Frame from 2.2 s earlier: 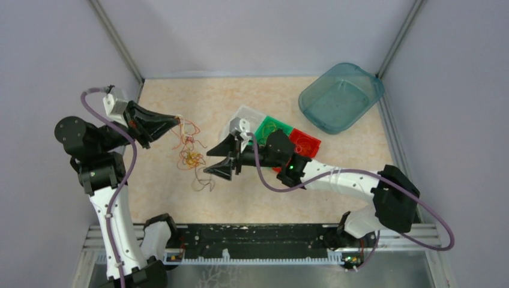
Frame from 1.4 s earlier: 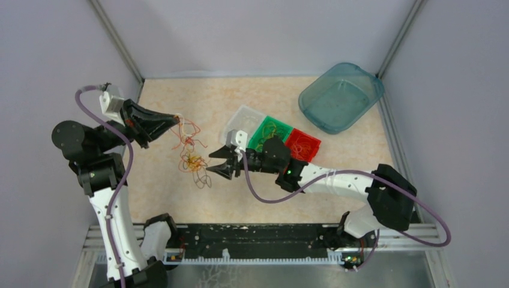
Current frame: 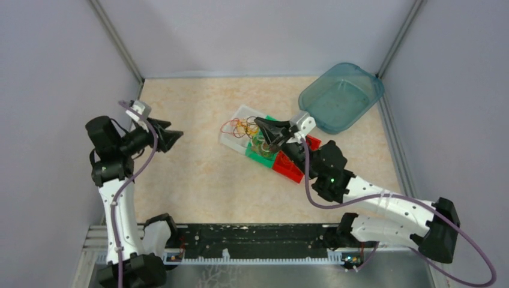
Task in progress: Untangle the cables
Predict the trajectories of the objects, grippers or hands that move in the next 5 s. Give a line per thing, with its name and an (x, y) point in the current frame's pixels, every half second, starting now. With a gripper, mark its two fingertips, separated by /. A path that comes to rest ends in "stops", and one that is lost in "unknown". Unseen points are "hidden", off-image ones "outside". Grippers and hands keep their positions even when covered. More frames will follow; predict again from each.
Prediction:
dark brown cable: (256, 134) (231, 139) (214, 150) (224, 144) (231, 132) (223, 133) (206, 131) (215, 130) (242, 125) (289, 114) (303, 106)
yellow cable: (248, 130) (227, 138) (202, 142) (216, 139) (232, 138) (221, 141) (202, 135) (200, 127) (188, 124) (170, 129) (177, 133)
long orange cable: (241, 129) (242, 150) (230, 166) (238, 165) (244, 161) (234, 160) (220, 157) (220, 152) (205, 143) (179, 149) (180, 146)
short orange cable: (237, 127) (237, 148) (218, 162) (227, 158) (240, 151) (230, 152) (214, 149) (208, 141) (189, 133) (165, 137) (173, 141)
white cable: (251, 136) (239, 149) (218, 157) (227, 154) (239, 149) (230, 149) (212, 146) (208, 139) (192, 133) (168, 139) (175, 142)
robot's left gripper: (171, 122)/(183, 131) (189, 124)/(197, 144) (197, 134)/(202, 145) (197, 136)/(197, 136) (197, 136)/(197, 136) (202, 145)/(207, 155) (202, 141)/(203, 142) (196, 133)/(196, 133) (167, 125)/(167, 125) (141, 128)/(141, 128) (164, 131)/(164, 131)
robot's right gripper: (255, 118)/(255, 118) (228, 131)/(228, 131) (204, 135)/(204, 135) (214, 134)/(214, 134) (241, 124)/(241, 124) (231, 124)/(231, 124) (208, 124)/(208, 124) (227, 120)/(227, 120) (260, 110)/(260, 110) (320, 101)/(320, 101) (311, 95)/(311, 95)

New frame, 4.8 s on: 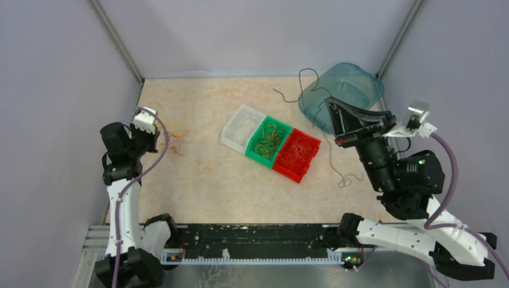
dark brown cable: (320, 116) (276, 88) (261, 76) (259, 90) (262, 110) (272, 126) (270, 138) stops
yellow cable: (174, 134) (182, 133) (184, 136) (185, 136) (186, 135) (186, 135) (186, 131) (188, 131) (189, 130) (191, 130) (193, 131)
long orange cable: (174, 146) (190, 148) (192, 151) (193, 150) (193, 150) (194, 150) (195, 150) (196, 150) (197, 152) (199, 154) (204, 157)
short orange cable: (169, 142) (179, 139) (183, 142) (185, 142) (186, 142) (186, 141) (188, 140) (189, 140) (190, 138) (192, 138) (194, 141)
white cable: (171, 143) (181, 141) (185, 145) (187, 145) (188, 144) (188, 144) (189, 142) (190, 142) (192, 141) (193, 142) (196, 144)
robot's left gripper: (159, 131)/(159, 131) (167, 130)/(167, 130) (173, 134)/(173, 134) (174, 133)/(174, 133) (175, 133)/(175, 133) (175, 132)/(175, 132) (176, 130)/(176, 130) (178, 130)/(178, 130) (179, 129)/(179, 129) stops
robot's right gripper: (327, 96)/(327, 96) (292, 81)/(292, 81) (267, 66)/(267, 66) (272, 64)/(272, 64) (274, 96)/(274, 96) (285, 117)/(285, 117) (281, 135)/(281, 135) (271, 135)/(273, 135) (263, 125)/(278, 121) (249, 107)/(272, 103) (255, 105)/(275, 103)

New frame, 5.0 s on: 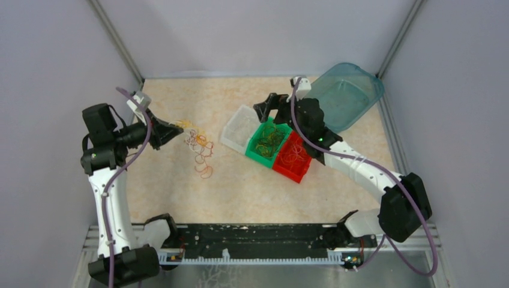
yellow cable: (193, 131) (194, 132) (195, 133) (195, 134) (196, 134) (193, 129) (186, 121) (179, 112) (168, 110) (168, 118) (183, 141)
long orange cable: (204, 158) (205, 160) (207, 162) (208, 163) (209, 164) (215, 160) (228, 150) (241, 141) (263, 138) (282, 136) (287, 142)
short orange cable: (194, 141) (195, 142) (195, 143) (195, 144) (196, 144) (196, 138) (196, 129) (195, 119) (198, 120) (273, 129) (342, 133)
white cable: (196, 144) (197, 146) (197, 147) (197, 148) (197, 149) (207, 147) (225, 141) (243, 135) (256, 131) (280, 131) (288, 132)
robot's left gripper: (182, 128)/(182, 128) (183, 129)/(183, 129) (183, 129)/(183, 129) (184, 130)/(184, 130) (184, 131)/(184, 131) (184, 130)/(184, 130) (181, 124)/(181, 124) (156, 106)/(156, 106) (138, 104)/(138, 104) (137, 118)/(137, 118) (148, 134)/(148, 134)
robot's right gripper: (255, 105)/(275, 103) (246, 113)/(265, 106) (238, 121)/(253, 110) (217, 150)/(224, 130) (204, 157)/(208, 144) (204, 142)/(205, 141) (227, 149)/(227, 149) (268, 154)/(268, 154) (301, 152)/(301, 152) (352, 136)/(352, 136) (389, 132)/(389, 132)

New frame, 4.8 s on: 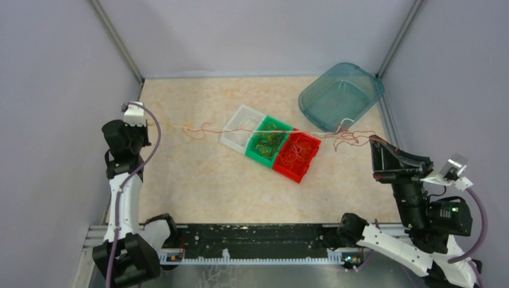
yellow cable: (172, 126) (197, 159) (193, 166) (192, 166) (192, 166) (192, 166) (192, 166) (192, 166) (192, 166) (192, 166) hidden
long orange cable: (291, 134) (282, 152) (270, 172) (249, 177) (243, 180) (242, 181) (249, 181) (240, 196) (236, 201) stops
short orange cable: (346, 138) (338, 126) (269, 143) (222, 153) (215, 156) (215, 157) (211, 132) (229, 117) (275, 123) (300, 142) (301, 145)
white cable: (306, 130) (267, 135) (243, 129) (243, 129) (243, 129) (243, 129) (243, 129) (243, 129) (243, 129) (243, 129) hidden
robot's left gripper: (142, 128)/(142, 128) (171, 151)/(172, 152) (175, 145)/(188, 160) (201, 133)/(203, 155) (210, 138)/(209, 147) (215, 142)/(215, 147) (210, 123)/(210, 123) (216, 102)/(216, 102) (283, 117)/(283, 117) (302, 138)/(302, 138) (307, 140)/(307, 140)
robot's right gripper: (373, 134)/(373, 134) (351, 126)/(351, 126) (270, 135)/(270, 135) (230, 145)/(230, 145) (217, 147)/(217, 147) (217, 147)/(217, 147) (235, 148)/(237, 146) (249, 155)/(250, 154) (281, 148)/(282, 146) (309, 138)/(312, 137) (318, 135)/(320, 134)

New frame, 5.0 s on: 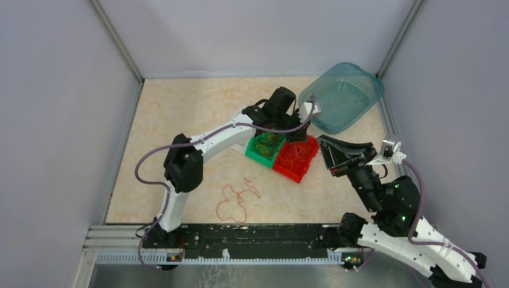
short orange cable: (301, 146) (304, 131) (307, 128) (303, 137) (300, 145) (298, 151) stops
robot's left gripper: (307, 139)/(307, 139) (305, 117)/(305, 117) (306, 121)/(306, 121) (305, 133)/(305, 133) (306, 144)/(306, 144) (298, 138)/(303, 155) (294, 110)/(299, 132) (223, 87)/(236, 101) (176, 129)/(189, 138) (178, 154)/(189, 163) (178, 156)/(189, 164)
robot's right gripper: (318, 135)/(320, 134) (317, 136)/(319, 135) (321, 134)/(322, 133) (325, 132)/(327, 131) (332, 127)/(334, 126) (326, 124)/(329, 123) (313, 126)/(325, 120) (252, 158)/(268, 144) (244, 199)/(255, 182) (244, 198)/(250, 188) (249, 185)/(249, 185)

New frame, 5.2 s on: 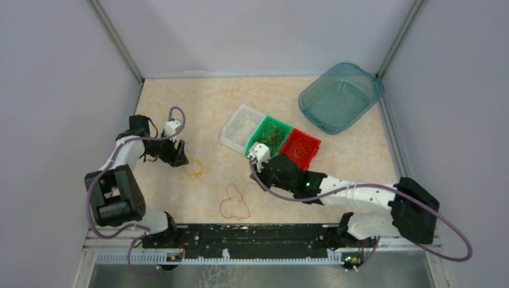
yellow cable: (192, 166) (192, 166) (192, 166) (192, 166) (192, 166) (192, 166) (192, 166) (192, 166) (199, 167) (218, 153) (220, 151)
long orange cable: (236, 200) (263, 165) (291, 124) (295, 135) (297, 148) (296, 153) stops
robot's left gripper: (179, 155)/(188, 162) (180, 153)/(189, 160) (181, 151)/(190, 158) (181, 151)/(191, 158) (182, 150)/(191, 157) (182, 151)/(192, 158) (182, 154)/(192, 161) (189, 156)/(196, 161) (199, 158)/(199, 158) (217, 139)/(217, 139) (218, 139)/(218, 139)
robot's right gripper: (251, 174)/(251, 174) (277, 108)/(277, 108) (303, 80)/(303, 80) (304, 83)/(304, 83) (302, 104)/(302, 104) (301, 126)/(301, 126) (296, 144)/(296, 144) (290, 126)/(306, 124) (285, 122)/(303, 118) (245, 144)/(257, 131) (228, 152)/(230, 150)

